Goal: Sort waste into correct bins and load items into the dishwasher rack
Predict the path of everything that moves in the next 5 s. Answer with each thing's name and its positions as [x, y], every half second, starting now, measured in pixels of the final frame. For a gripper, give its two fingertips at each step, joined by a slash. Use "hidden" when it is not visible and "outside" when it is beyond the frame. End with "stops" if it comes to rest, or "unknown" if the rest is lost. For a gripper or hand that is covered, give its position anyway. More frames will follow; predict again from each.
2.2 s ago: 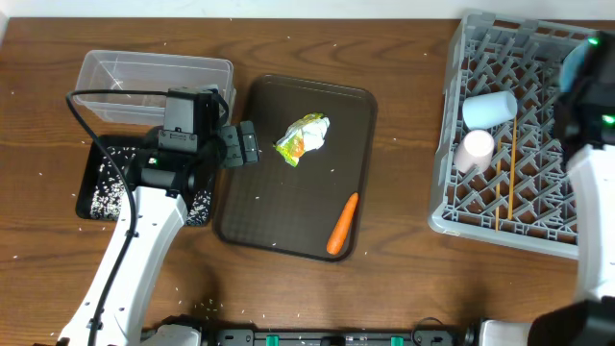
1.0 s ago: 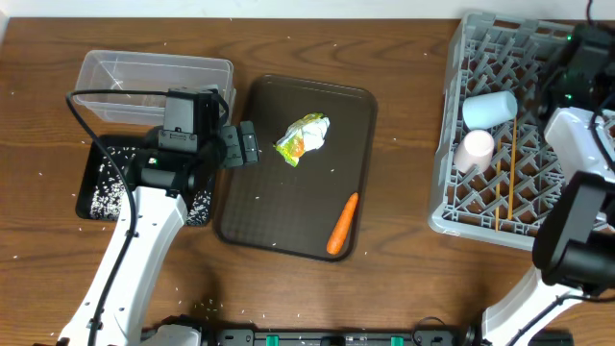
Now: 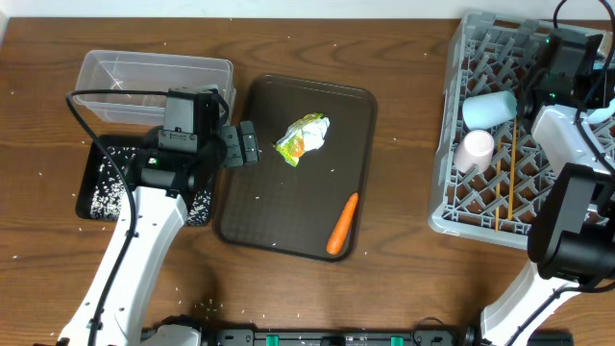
light blue bowl: [592, 95] [593, 95] [595, 99] [602, 103] [595, 99] [588, 96] hidden hidden [613, 134] hidden [603, 136]
grey dishwasher rack: [541, 136] [541, 136] [541, 136] [541, 136] [541, 136] [541, 136] [541, 136] [541, 136] [541, 136] [532, 140] [528, 142]
light blue cup: [489, 110] [489, 110] [489, 110] [489, 110] [489, 110] [489, 110] [489, 110] [489, 110] [486, 110] [472, 115] [465, 117]
pale pink cup: [474, 152] [474, 152] [474, 152] [474, 152] [474, 152] [474, 152] [474, 152] [474, 152] [474, 152] [464, 155] [459, 157]
robot's right gripper: outside outside outside outside outside outside outside outside [560, 125]/[589, 117] [532, 108]/[562, 115] [596, 147]/[609, 161]

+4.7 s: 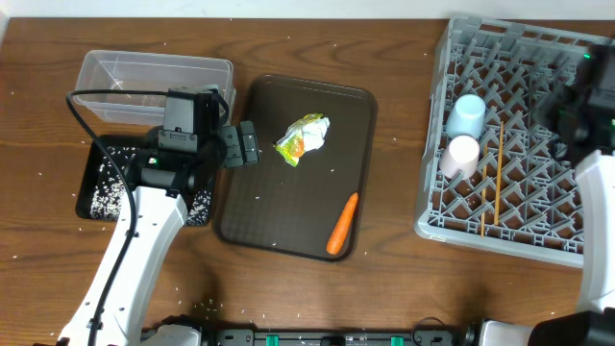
light blue bowl: hidden [603, 136] [603, 134] [604, 123] [604, 118] [604, 116] [604, 116] [604, 116] [604, 117] [595, 117] [568, 129]
robot's right gripper: [561, 108]/[582, 119] outside outside [593, 146]/[604, 160] [603, 140]/outside [613, 145]/outside [605, 147]/[605, 147] outside [613, 128]/outside [606, 144]/[606, 144] outside

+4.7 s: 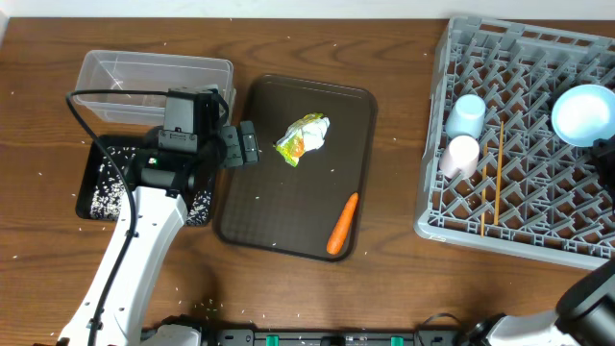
light blue bowl: [584, 115] [554, 140] [537, 152] [539, 152] [557, 135] [577, 116] [589, 90] hidden [579, 109] [561, 109] [543, 111]
robot's right gripper: [604, 140]/[604, 140] [612, 130]/[612, 130] [546, 142]/[572, 164] [531, 167]/[551, 185] [552, 169]/[552, 169] [613, 134]/[613, 134] outside outside [601, 106]/[601, 106] [576, 93]/[613, 102] [512, 70]/[550, 82]

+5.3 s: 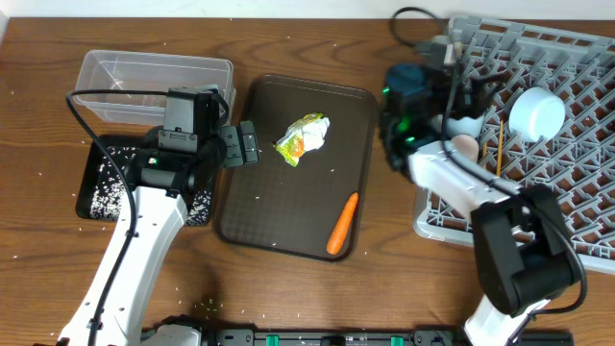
crumpled snack wrapper: [303, 137] [303, 137] [303, 137] [303, 137] [303, 137] [303, 137] [303, 137] [303, 137] [303, 137] [303, 137] [317, 135]
robot's left gripper: [205, 140]/[252, 135] [205, 140]/[252, 135] [205, 140]/[252, 135] [205, 140]/[252, 136] [205, 140]/[252, 135] [217, 135]/[263, 131] [295, 183]/[333, 202] [311, 203]/[341, 227] [322, 210]/[344, 237] [334, 223]/[348, 246] [342, 225]/[344, 229]
robot's right gripper: [458, 66]/[497, 77] [381, 73]/[425, 88] [387, 89]/[439, 99] [409, 132]/[456, 139] [367, 147]/[412, 146] [349, 149]/[393, 144] [406, 121]/[450, 131] [411, 124]/[454, 136] [411, 127]/[454, 139] [411, 128]/[454, 140] [411, 132]/[455, 144]

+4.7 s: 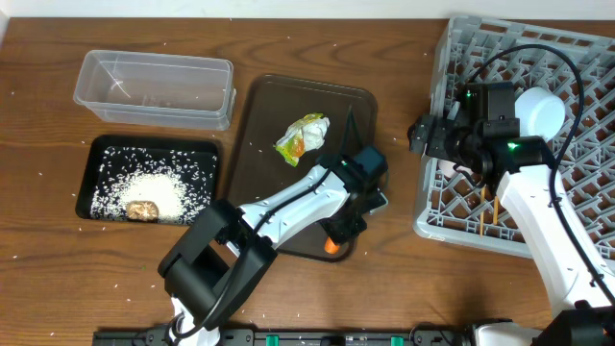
orange carrot: [343, 224] [348, 223] [349, 223] [350, 223] [347, 221] [343, 203] [261, 150] [211, 156] [175, 180] [167, 185] [167, 185]
crumpled snack wrapper: [303, 137] [329, 133] [334, 133] stops
dark brown tray: [296, 167] [318, 162] [322, 161] stops
robot's left gripper: [337, 226]/[345, 239] [341, 224]/[345, 231] [337, 222]/[350, 245] [336, 223]/[348, 242] [334, 229]/[340, 238] [335, 215]/[341, 224] [253, 150]/[264, 152] [174, 171]/[183, 166] [168, 199]/[183, 190] [158, 155]/[186, 140] [283, 95]/[323, 111]

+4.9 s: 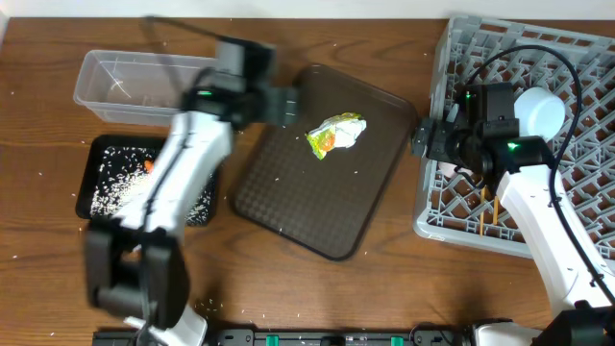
crumpled snack wrapper: [336, 134] [338, 129] [329, 113] [250, 23] [183, 61] [184, 91] stops
robot's left gripper: [260, 92]/[302, 103] [314, 121]/[344, 142] [325, 136]/[326, 136] [220, 47]/[221, 47] [149, 83]/[193, 79] [209, 73]/[253, 80] [290, 116]/[322, 143] [279, 92]/[317, 119] stops
robot's right gripper: [412, 136]/[457, 146] [412, 142]/[457, 153] [412, 144]/[457, 154] [412, 144]/[457, 155] [412, 144]/[457, 154] [412, 142]/[457, 153] [412, 143]/[457, 153] [430, 131]/[481, 137] [499, 172]/[568, 167] [517, 177]/[590, 175] [479, 157]/[543, 155]

